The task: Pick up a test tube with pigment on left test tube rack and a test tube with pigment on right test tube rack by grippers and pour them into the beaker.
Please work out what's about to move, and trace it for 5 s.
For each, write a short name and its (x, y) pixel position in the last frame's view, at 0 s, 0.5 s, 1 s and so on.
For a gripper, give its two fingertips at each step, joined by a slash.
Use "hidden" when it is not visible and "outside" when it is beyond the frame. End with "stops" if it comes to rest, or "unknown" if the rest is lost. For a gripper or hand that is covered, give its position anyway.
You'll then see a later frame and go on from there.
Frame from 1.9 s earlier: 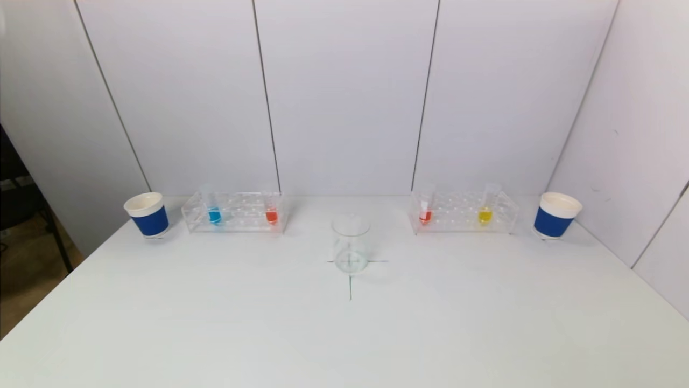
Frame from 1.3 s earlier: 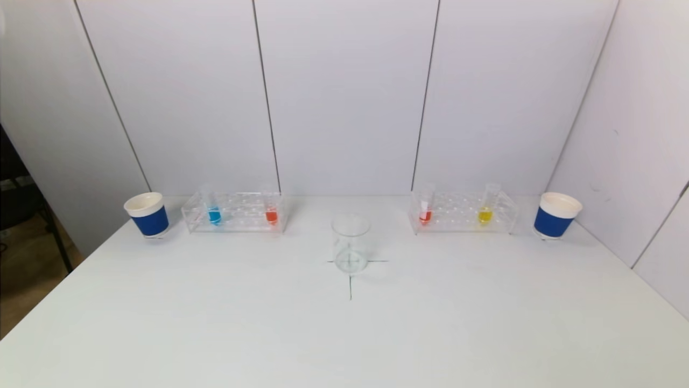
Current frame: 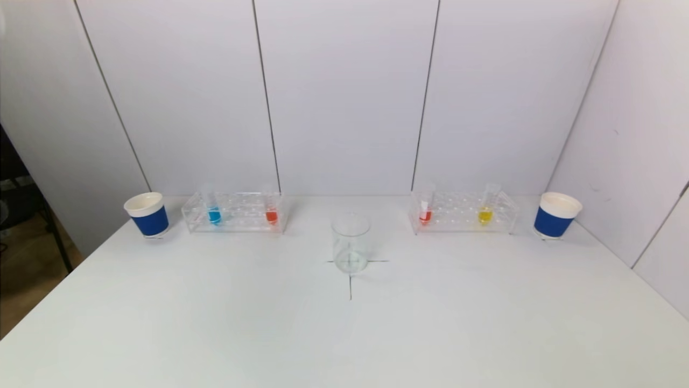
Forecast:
robot's left gripper: outside (42, 170)/(118, 169) (123, 173)/(178, 173) (148, 181)/(196, 181) (166, 186)/(208, 187) (175, 192)/(215, 193) (179, 194)/(219, 195) stops

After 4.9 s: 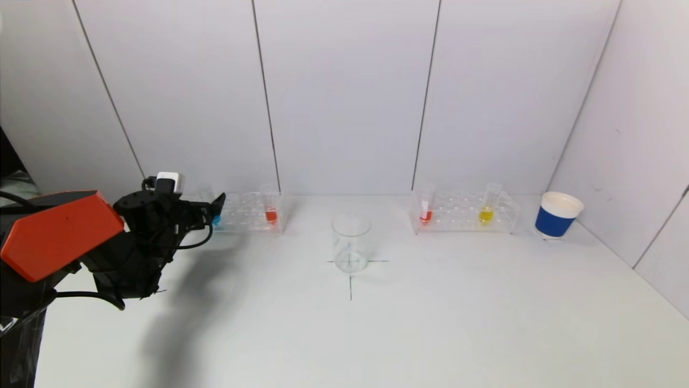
test tube with blue pigment: (212, 206) (212, 206) (212, 206) (212, 206) (212, 206) (212, 205) (211, 205) (210, 203) (207, 197) (203, 185) (201, 158)
robot's left gripper: (179, 190)/(219, 191) (183, 187)/(222, 189) (185, 187)/(224, 189) (187, 187)/(225, 189) (187, 187)/(226, 189) (192, 188)/(221, 189) (202, 188)/(211, 188) (202, 187)/(211, 188) (199, 182)/(208, 182) (192, 168)/(202, 168) (185, 136)/(196, 137)

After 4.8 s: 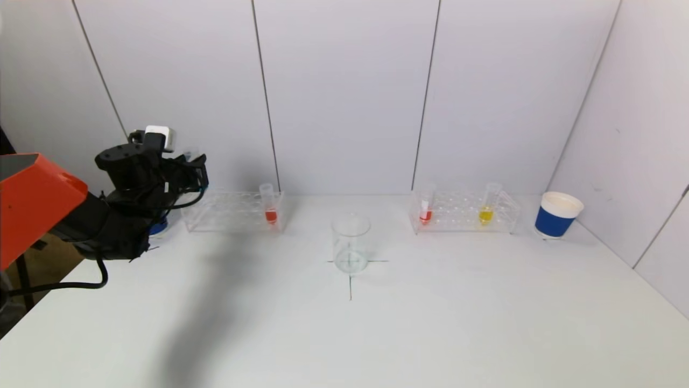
test tube with blue pigment: (197, 170) (206, 139) (246, 123) (297, 133) (323, 155) (331, 173) (334, 174) (337, 170) (341, 172) (341, 177) (341, 183)
robot's left gripper: (186, 150)/(196, 151) (197, 116)/(208, 117) (238, 96)/(249, 97) (295, 107)/(304, 109) (328, 130)/(336, 134) (340, 154)/(345, 161) (346, 162)/(349, 172) (351, 156)/(352, 167) (355, 161)/(355, 173) (355, 164)/(354, 176) (354, 170)/(353, 181)

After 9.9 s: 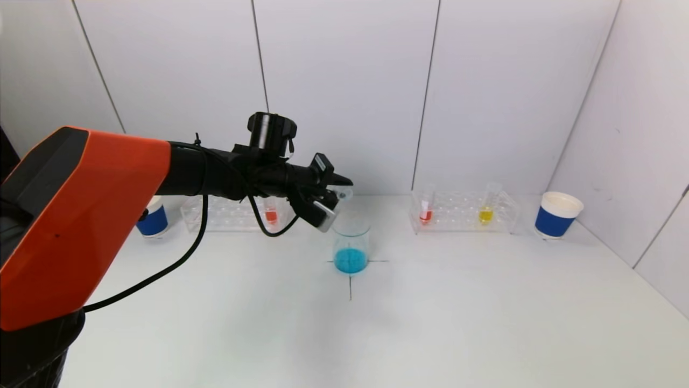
test tube with blue pigment: (340, 190) (341, 189) (340, 181) (335, 163) (327, 141) (284, 109) (207, 93) (122, 104) (67, 114) (62, 123) (93, 144)
robot's left gripper: (350, 178)/(344, 187) (350, 177)/(345, 186) (350, 177)/(345, 186) (349, 175)/(344, 183) (338, 129)/(336, 141) (295, 90)/(300, 103) (209, 56)/(223, 65) (114, 66)/(132, 71) (43, 80)/(63, 80) (39, 95)/(57, 94) (77, 122)/(91, 120)

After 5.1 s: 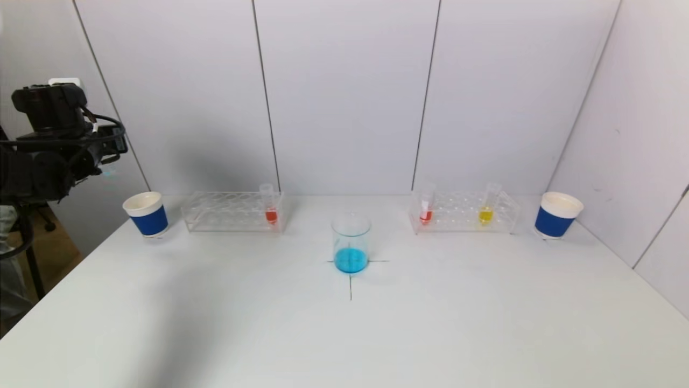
test tube with blue pigment: (102, 150) (120, 168) (129, 182) (137, 190) (143, 197) (144, 199) (147, 205) stops
robot's left gripper: (86, 130)/(100, 128) (107, 151)/(119, 149) (115, 166)/(127, 164) (123, 174)/(134, 172) (129, 180)/(139, 178) (129, 181)/(140, 179) (123, 181)/(145, 178) (107, 178)/(154, 171) (94, 142)/(148, 136) (55, 112)/(132, 107) outside/(45, 134)

